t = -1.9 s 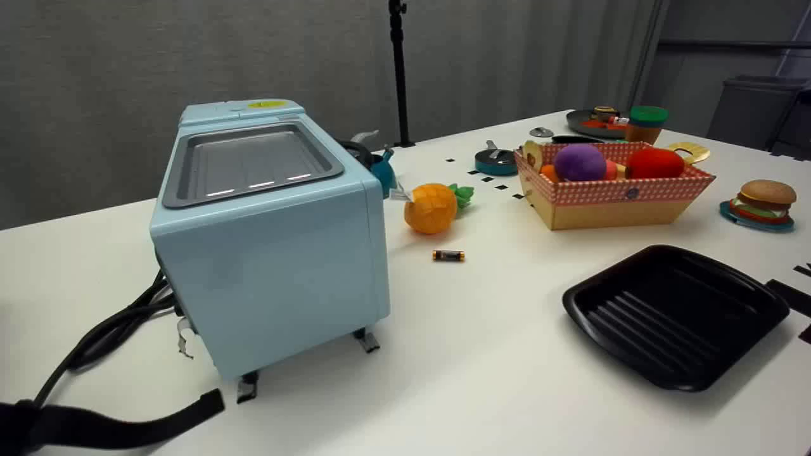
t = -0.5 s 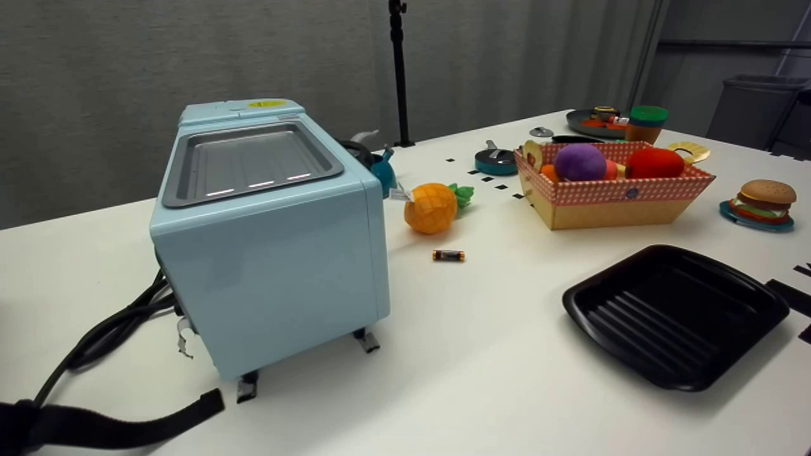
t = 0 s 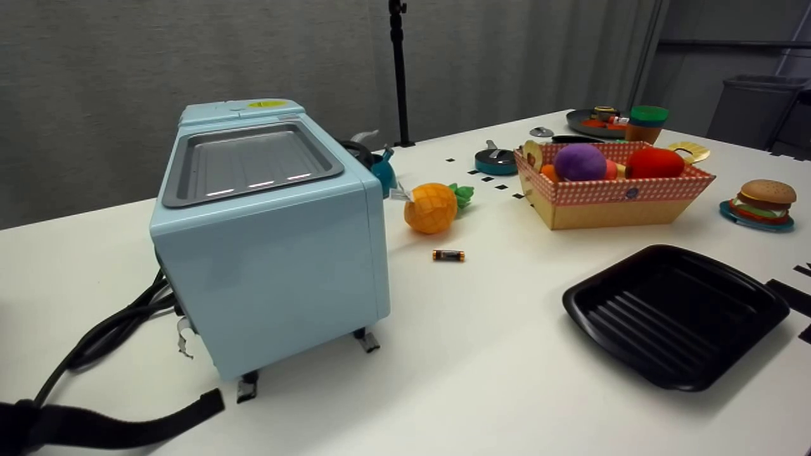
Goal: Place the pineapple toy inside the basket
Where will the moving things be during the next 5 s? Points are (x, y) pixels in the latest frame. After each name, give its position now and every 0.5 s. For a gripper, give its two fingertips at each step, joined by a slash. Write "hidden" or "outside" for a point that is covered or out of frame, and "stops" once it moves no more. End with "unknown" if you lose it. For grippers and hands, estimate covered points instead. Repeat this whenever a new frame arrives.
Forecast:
gripper: outside (723, 52)/(726, 80) (663, 66)/(661, 90) (657, 67)/(653, 90) (651, 67)/(647, 92) (570, 70)/(552, 98) (504, 114)/(478, 142) (478, 136)/(450, 165) (477, 139)/(449, 169) (464, 164)/(437, 195) (452, 173)/(424, 204)

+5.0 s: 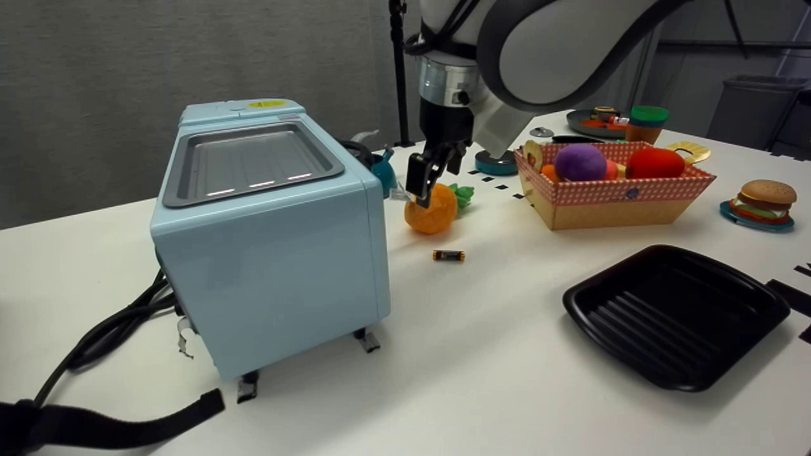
plush pineapple toy: (436, 206) (436, 206) (437, 212) (454, 204) (485, 168) (510, 139) (519, 132) (528, 125) (552, 123) (575, 124) (593, 121)
gripper: (452, 173)/(424, 204) (436, 178)/(408, 208) (435, 203)/(419, 223) (447, 198)/(441, 205) (485, 156)/(478, 162) (509, 122)/(500, 126) (518, 115)/(508, 119) (525, 111)/(514, 114) (546, 109)/(535, 112) (563, 112)/(552, 116) (597, 101)/(585, 106)

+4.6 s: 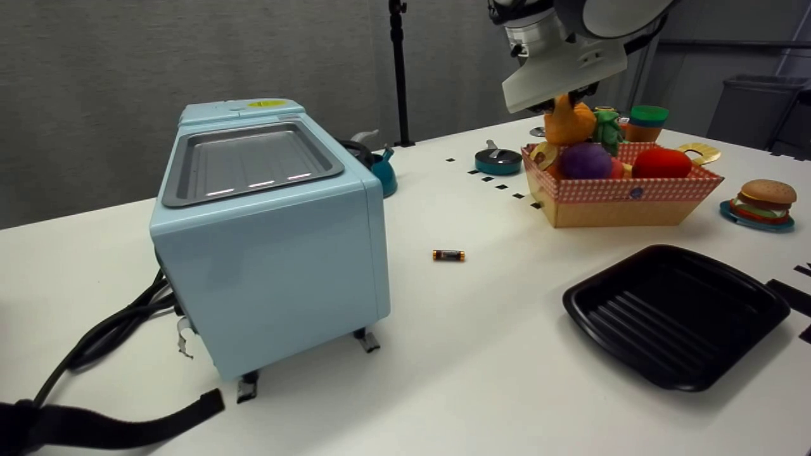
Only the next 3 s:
plush pineapple toy: (579, 124) (597, 121) (612, 118) (606, 124) (594, 137) stops
gripper: (569, 111)/(558, 115) (601, 99)/(589, 104) (604, 99)/(579, 110) (639, 74)/(582, 100) (646, 59)/(587, 82) (592, 44)/(536, 59) (572, 38)/(523, 52)

